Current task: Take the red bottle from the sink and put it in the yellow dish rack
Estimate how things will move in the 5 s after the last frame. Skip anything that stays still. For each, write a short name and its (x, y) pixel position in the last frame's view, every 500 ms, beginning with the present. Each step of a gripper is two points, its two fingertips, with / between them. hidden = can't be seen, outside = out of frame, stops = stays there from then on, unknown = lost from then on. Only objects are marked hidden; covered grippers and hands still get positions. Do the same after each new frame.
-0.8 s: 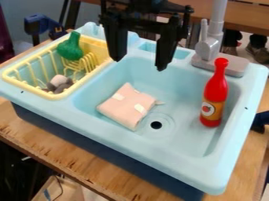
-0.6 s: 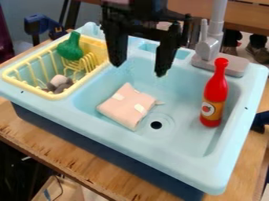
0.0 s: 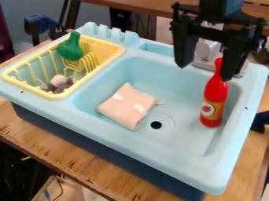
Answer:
red ketchup bottle: (214, 97) (214, 94) (210, 82) (206, 69) (202, 57) (117, 24) (92, 21) (93, 27) (95, 32) (97, 40) (99, 45)
black robot gripper: (182, 67)/(225, 81) (193, 64)/(233, 78) (191, 57)/(224, 67) (188, 50)/(214, 56) (186, 43)/(205, 46) outside (66, 8)/(84, 8) (75, 13)/(91, 12) (82, 18)/(96, 17) (85, 29)/(99, 28) (85, 32)/(104, 33)

